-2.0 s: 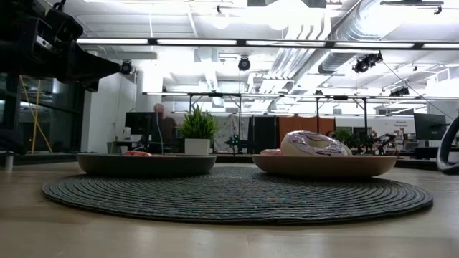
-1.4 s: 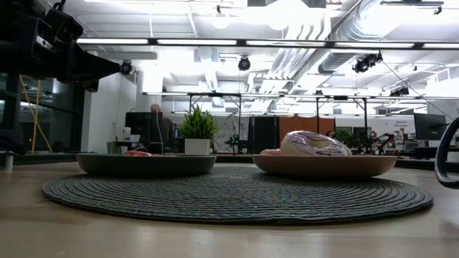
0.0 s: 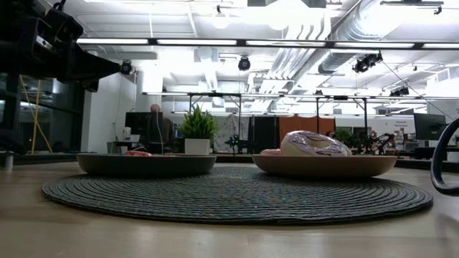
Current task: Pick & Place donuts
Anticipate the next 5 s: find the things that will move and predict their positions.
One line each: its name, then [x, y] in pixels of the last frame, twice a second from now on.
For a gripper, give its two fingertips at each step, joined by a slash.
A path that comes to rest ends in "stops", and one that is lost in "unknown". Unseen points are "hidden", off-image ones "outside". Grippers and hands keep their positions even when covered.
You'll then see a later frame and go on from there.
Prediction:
small frosted donut: hidden hidden hidden hidden hidden hidden hidden hidden hidden [353, 89] [260, 101]
robot's right gripper: outside outside outside outside outside outside outside outside outside [342, 71]/[343, 71] [245, 91]/[244, 91]

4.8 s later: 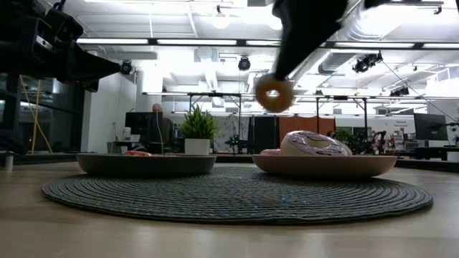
small frosted donut: [274, 93] [239, 113] [204, 133] [169, 153] [181, 151] [189, 151] [178, 156] [171, 158] stops
robot's right gripper: [280, 80]/[279, 80] [210, 108]/[209, 107] [189, 139]/[189, 138] [185, 151]/[184, 150] [190, 139]/[189, 138] [194, 149]/[194, 148] [195, 159]/[195, 158] [198, 151]/[194, 142] [197, 119]/[192, 101] [211, 29]/[216, 38] [294, 13]/[294, 17]

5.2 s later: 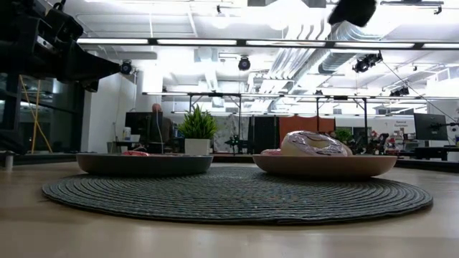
robot's right gripper: [328, 22]/[327, 23] [351, 41]/[351, 41] [337, 44]/[337, 44] [335, 49]/[335, 49] [349, 41]/[349, 41] [367, 36]/[367, 36] [374, 50]/[374, 50] [369, 65]/[369, 65] [364, 58]/[364, 58] [361, 61]/[361, 61] [361, 61]/[361, 61]

